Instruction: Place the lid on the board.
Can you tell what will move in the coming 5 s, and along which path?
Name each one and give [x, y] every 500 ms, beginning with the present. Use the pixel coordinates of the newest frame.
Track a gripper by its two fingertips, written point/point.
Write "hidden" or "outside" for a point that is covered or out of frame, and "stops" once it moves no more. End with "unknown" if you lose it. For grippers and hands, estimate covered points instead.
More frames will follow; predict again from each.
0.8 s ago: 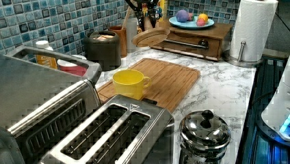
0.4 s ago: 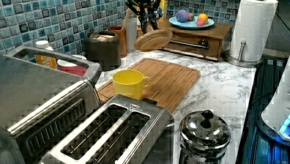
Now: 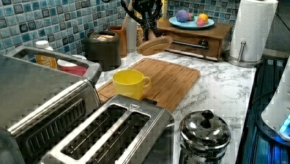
round wooden lid with handle: [155, 44] [163, 53] [171, 61] [168, 65] stops
black robot gripper: [147, 40]/[158, 36] [156, 48]/[165, 44] [165, 56]/[173, 52] [160, 55]/[175, 51] [152, 53]/[174, 48] [152, 54]/[175, 49] [153, 56]/[176, 50] [154, 58]/[177, 51] [155, 59]/[177, 52] [155, 59]/[178, 52] [152, 59]/[175, 53]

